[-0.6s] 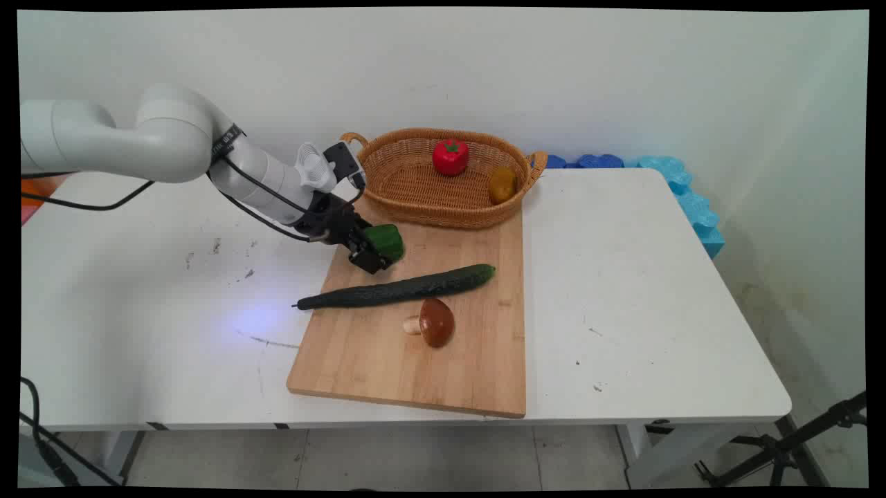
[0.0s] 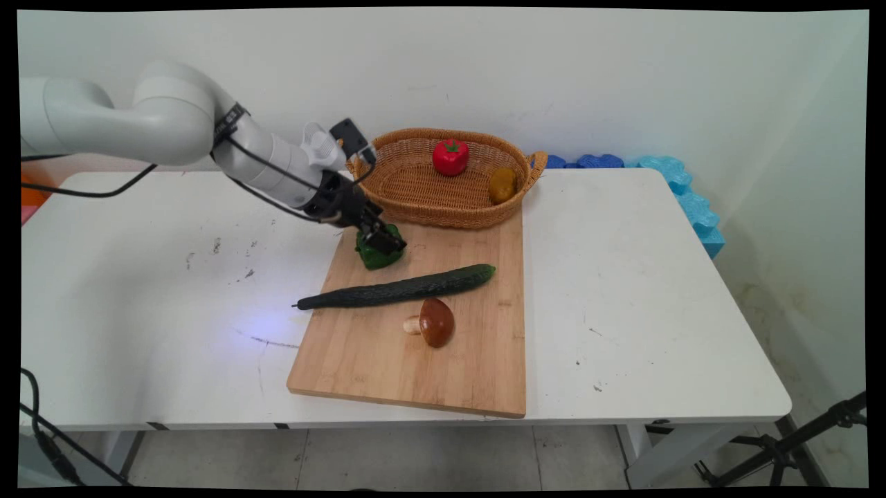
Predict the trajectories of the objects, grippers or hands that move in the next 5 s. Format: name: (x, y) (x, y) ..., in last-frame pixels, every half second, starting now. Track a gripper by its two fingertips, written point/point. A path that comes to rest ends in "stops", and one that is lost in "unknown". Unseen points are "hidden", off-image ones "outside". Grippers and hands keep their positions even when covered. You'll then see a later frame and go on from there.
yellow-brown potato: (503, 187) (503, 187) (503, 187) (503, 187) (503, 187) (504, 187) (507, 188) (506, 186) (502, 174) (495, 163) (484, 176)
black robot gripper: (399, 250)/(399, 217) (429, 216)/(427, 187) (459, 184)/(455, 159) (487, 176)/(482, 151) (510, 179)/(502, 155) (522, 182)/(513, 159) (522, 184)/(513, 162) (519, 181)/(512, 164) (514, 171)/(508, 157) (507, 168)/(501, 152) (491, 187)/(487, 169)

